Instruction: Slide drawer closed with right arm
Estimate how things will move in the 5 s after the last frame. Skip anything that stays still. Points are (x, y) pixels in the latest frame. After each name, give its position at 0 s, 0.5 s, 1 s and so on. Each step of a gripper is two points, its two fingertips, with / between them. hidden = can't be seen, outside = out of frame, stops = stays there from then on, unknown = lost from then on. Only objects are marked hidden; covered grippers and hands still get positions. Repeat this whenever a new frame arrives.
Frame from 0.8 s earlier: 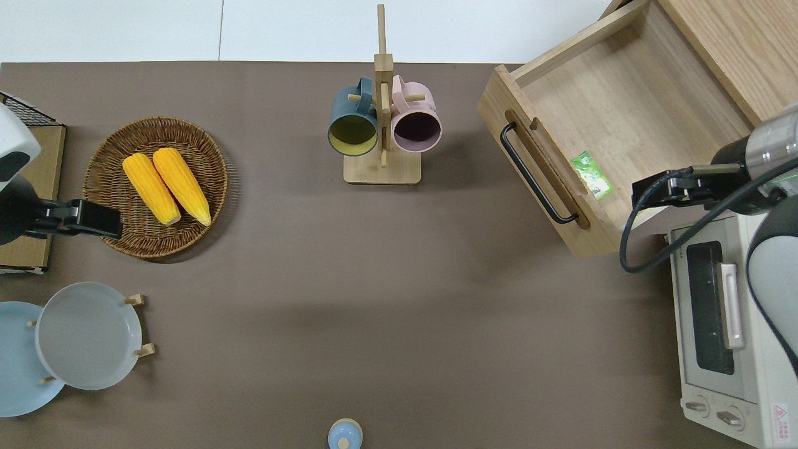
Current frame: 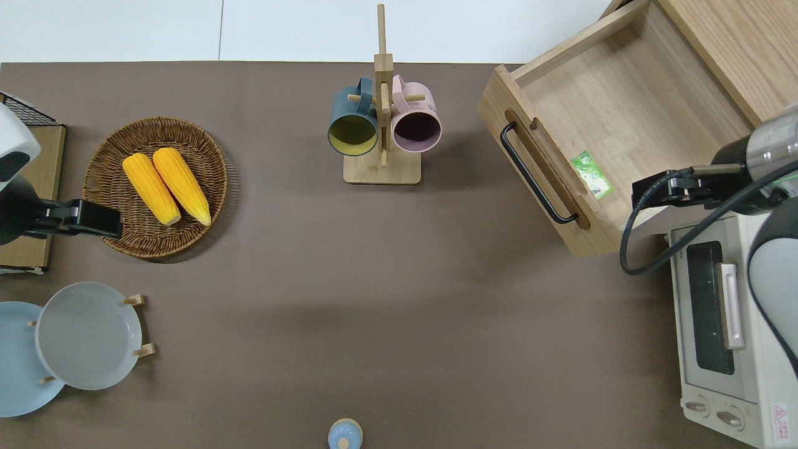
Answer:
right gripper: (633, 187)/(635, 203) (635, 187)/(637, 203) (651, 188)/(652, 204) (671, 187)/(672, 203) (719, 173)/(721, 190) (677, 162)/(680, 179) (608, 166)/(612, 181) (543, 175)/(551, 189) (525, 175)/(534, 189) (532, 170)/(540, 183) (538, 165)/(547, 178)

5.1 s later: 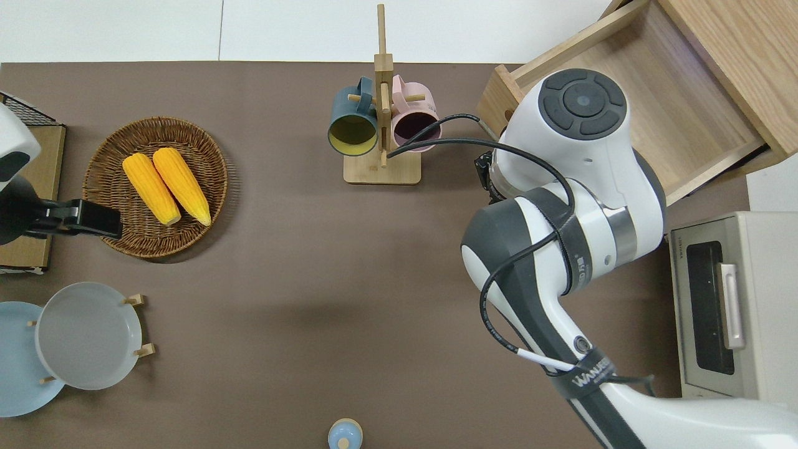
wooden drawer with black handle: (626, 127) (641, 119) (669, 101) (698, 83) (726, 66) (748, 53) (761, 45) stops
right gripper: (539, 165)/(547, 177) (557, 152)/(566, 165) (587, 135)/(596, 147) (617, 117)/(625, 129) (644, 101)/(653, 113) (665, 89)/(674, 101) (677, 82)/(686, 94) (674, 84)/(682, 97) (670, 87)/(679, 99) (663, 111)/(672, 123) (655, 138)/(664, 150)

